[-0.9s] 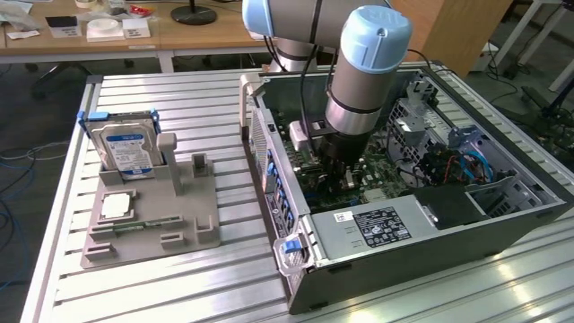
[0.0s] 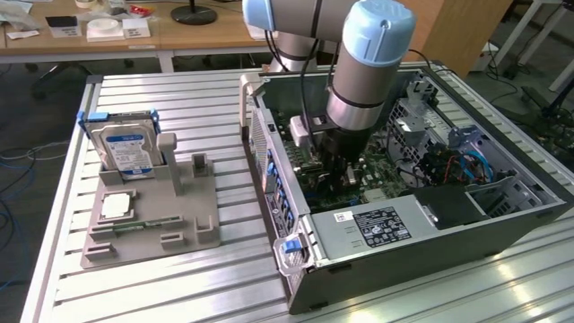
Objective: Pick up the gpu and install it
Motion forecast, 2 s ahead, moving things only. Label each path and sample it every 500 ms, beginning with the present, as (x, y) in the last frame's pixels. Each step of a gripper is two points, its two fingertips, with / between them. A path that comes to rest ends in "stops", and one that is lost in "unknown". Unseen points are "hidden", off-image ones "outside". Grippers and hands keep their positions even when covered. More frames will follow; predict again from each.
gripper: (326, 182)/(330, 193) (328, 175)/(333, 185) (330, 167)/(335, 177) (332, 163)/(337, 174) (333, 167)/(335, 171)

